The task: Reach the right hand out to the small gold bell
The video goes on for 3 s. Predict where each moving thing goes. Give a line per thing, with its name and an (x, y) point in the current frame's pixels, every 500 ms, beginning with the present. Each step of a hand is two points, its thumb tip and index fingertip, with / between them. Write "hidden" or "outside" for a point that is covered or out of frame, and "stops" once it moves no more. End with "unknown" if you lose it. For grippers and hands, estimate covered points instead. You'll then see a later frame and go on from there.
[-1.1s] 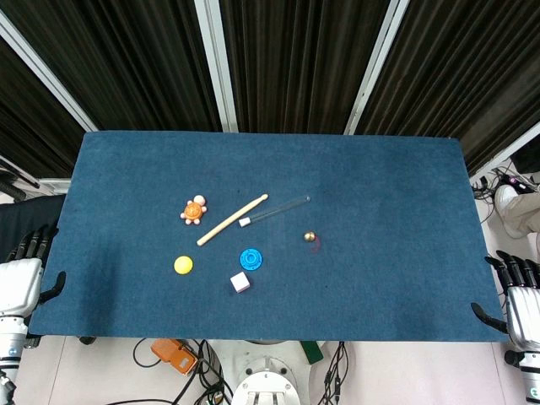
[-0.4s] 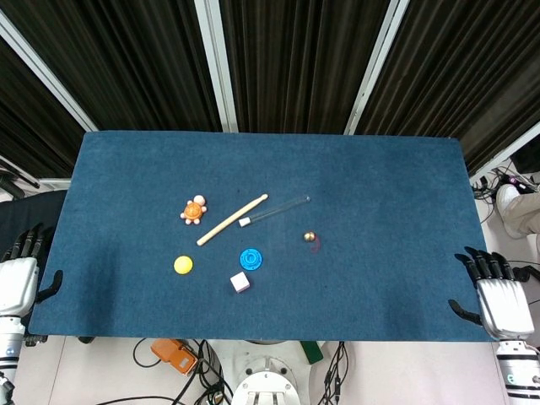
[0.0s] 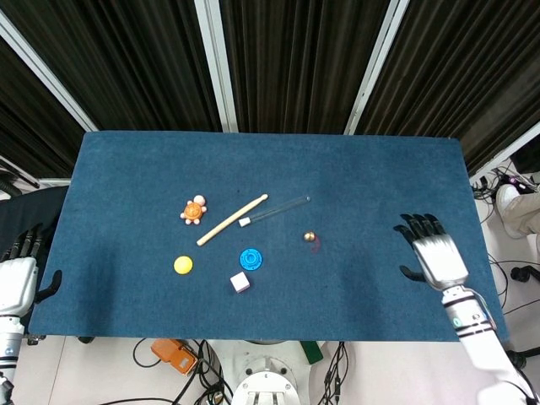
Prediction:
small gold bell: (310, 237) (310, 237) (310, 237) (310, 237) (306, 235) (295, 229) (283, 225)
right robot hand: (401, 267)/(395, 228) (346, 245)/(338, 217) (318, 243)/(309, 218) (313, 245)/(307, 228) (308, 241)/(306, 228) (297, 236)/(295, 222) (283, 232)/(283, 218)

